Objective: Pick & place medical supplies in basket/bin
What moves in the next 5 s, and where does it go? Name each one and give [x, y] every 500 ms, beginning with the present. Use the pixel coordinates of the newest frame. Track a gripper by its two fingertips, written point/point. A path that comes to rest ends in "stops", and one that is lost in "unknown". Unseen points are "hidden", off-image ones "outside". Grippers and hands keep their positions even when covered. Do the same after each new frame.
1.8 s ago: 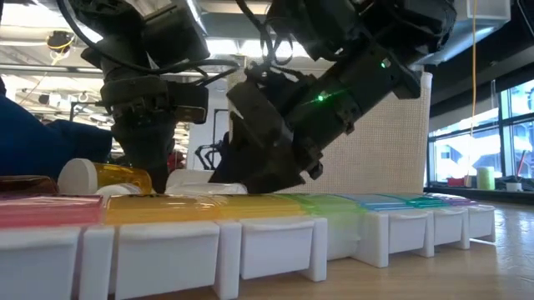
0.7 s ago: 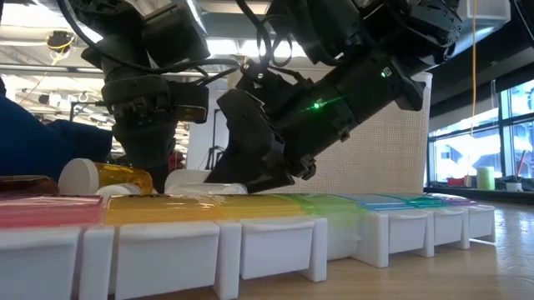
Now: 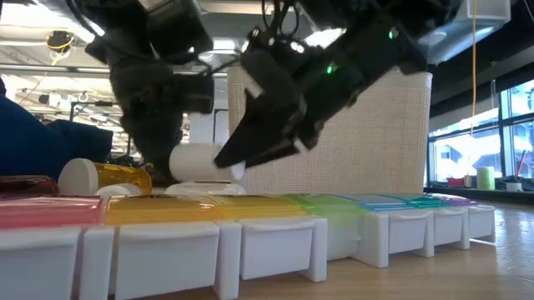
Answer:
white pill bottle: [206, 163] [267, 20] [310, 1] [312, 43] hidden hidden hidden hidden hidden hidden hidden
robot's left gripper: [178, 184]/[178, 184] [232, 1]/[232, 1] outside outside [216, 22]/[216, 21] [215, 29]/[215, 29] stops
robot's right gripper: [221, 163]/[233, 166] [277, 26]/[282, 41] outside/[318, 7] [300, 55]/[307, 61] [300, 110]/[310, 117] [299, 150]/[310, 156] [300, 163]/[311, 169] [297, 163]/[309, 170] [287, 163]/[299, 170] [280, 161]/[297, 172] [271, 159]/[293, 173]

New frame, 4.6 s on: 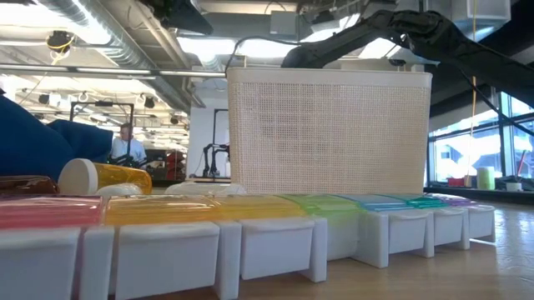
robot's left gripper: [213, 32]/[213, 32] [213, 32]/[213, 32] [213, 33]/[213, 33] [216, 26]/[216, 22] [224, 30]/[221, 17] [165, 59]/[163, 49] [114, 136]/[119, 133] [122, 138]/[131, 134] [111, 138]/[118, 134] [78, 150]/[96, 145] [92, 151]/[114, 146]
robot's right gripper: [278, 160]/[296, 172] [269, 158]/[290, 172] [254, 118]/[272, 133] [262, 48]/[276, 65] outside/[279, 20] outside/[309, 27] [324, 17]/[323, 51] [320, 12]/[318, 47] stops

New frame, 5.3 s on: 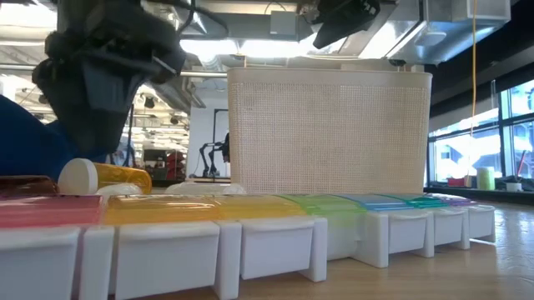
amber pill bottle with white cap: [104, 181] [105, 181] [124, 162] [150, 133] hidden hidden hidden hidden hidden hidden hidden
robot's left gripper: [84, 156]/[107, 153] [67, 191]/[86, 199] [83, 188]/[99, 195] [190, 72]/[206, 58] outside outside outside outside outside outside outside
robot's right gripper: [321, 14]/[317, 46] [321, 14]/[317, 46] [321, 14]/[317, 46] outside/[308, 38] outside outside outside outside outside outside outside

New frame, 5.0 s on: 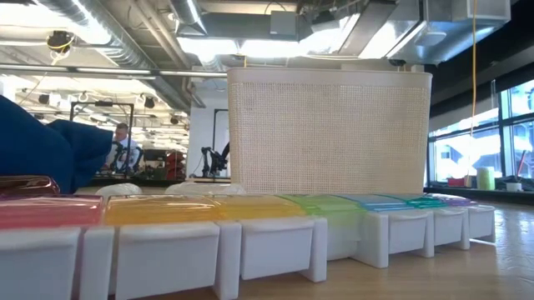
robot's left gripper: outside outside outside outside outside outside outside outside outside [269, 14]/outside [274, 80]/[281, 73]
robot's right gripper: outside outside outside outside outside outside outside outside outside outside/[325, 7] outside/[332, 19]

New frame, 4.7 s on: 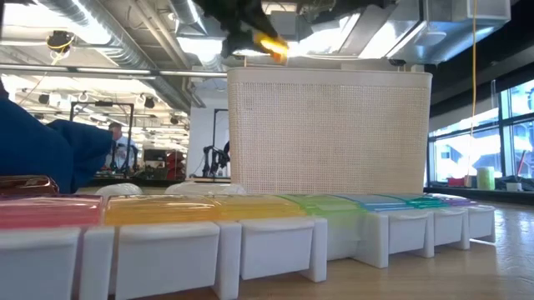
robot's left gripper: [271, 52]/[277, 37] [276, 101]/[282, 97] [275, 140]/[280, 139] [272, 159]/[276, 159] [275, 159]/[279, 159] [273, 160]/[279, 160] [272, 157]/[280, 156] [291, 65]/[301, 56] outside outside outside
robot's right gripper: outside/[330, 17] [331, 4]/[345, 28] [332, 5]/[348, 29] [331, 5]/[347, 29] [331, 4]/[347, 29] [333, 3]/[348, 28] [333, 3]/[348, 28] [333, 3]/[346, 28] outside/[319, 18] [261, 78]/[271, 103] [198, 195]/[224, 194]

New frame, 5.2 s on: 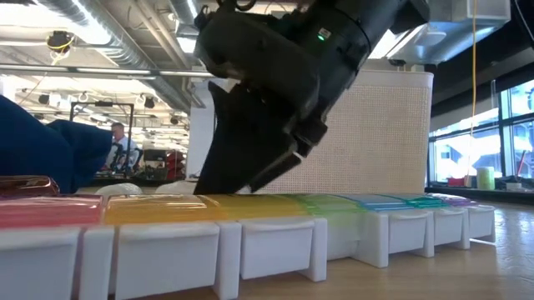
wrapped white gauze roll: [202, 195] [219, 169] [229, 153] hidden hidden hidden hidden hidden hidden hidden hidden
wrapped white gauze roll: [118, 197] [105, 197] [96, 197] [95, 197] [93, 197] [93, 197] [93, 197] [93, 197] [93, 197] [94, 197] [98, 197]
robot's left gripper: outside outside outside outside outside outside outside outside [163, 37]/[119, 14] [135, 163]/[75, 171] [120, 205]/[89, 209]
robot's right gripper: [204, 207]/[225, 204] [211, 199]/[215, 199] [250, 71]/[251, 73] [275, 28]/[276, 30] [273, 90]/[274, 90] [271, 138]/[272, 137] [271, 147]/[273, 143] [272, 120]/[277, 113] [276, 13]/[284, 28] outside outside

